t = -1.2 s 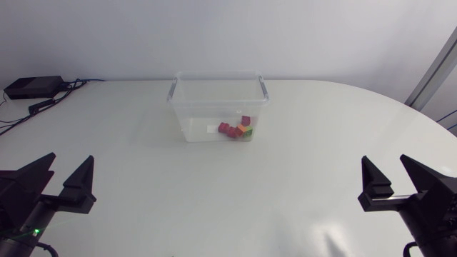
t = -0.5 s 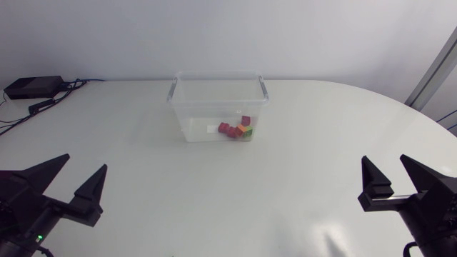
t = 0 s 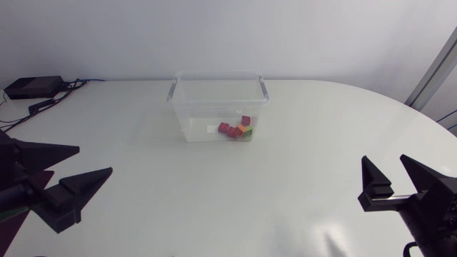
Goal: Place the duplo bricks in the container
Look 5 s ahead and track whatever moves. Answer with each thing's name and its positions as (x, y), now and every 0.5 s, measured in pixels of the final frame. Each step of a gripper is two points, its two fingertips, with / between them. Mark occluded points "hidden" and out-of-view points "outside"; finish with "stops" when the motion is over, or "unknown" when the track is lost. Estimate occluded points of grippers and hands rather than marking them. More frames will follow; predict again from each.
green duplo brick: hidden hidden hidden hidden hidden hidden hidden hidden (176, 78) (195, 115) (204, 121)
left gripper: (79, 148)/(111, 168) outside outside outside outside outside outside outside (175, 73)/(179, 77) (165, 65)/(177, 75) (127, 74)/(151, 86)

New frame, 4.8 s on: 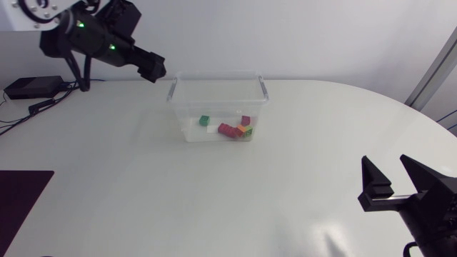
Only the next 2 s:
left gripper: (147, 63)/(164, 74) (98, 90)/(131, 105) (83, 114)/(118, 124) (69, 137)/(105, 143) (57, 156)/(95, 158)

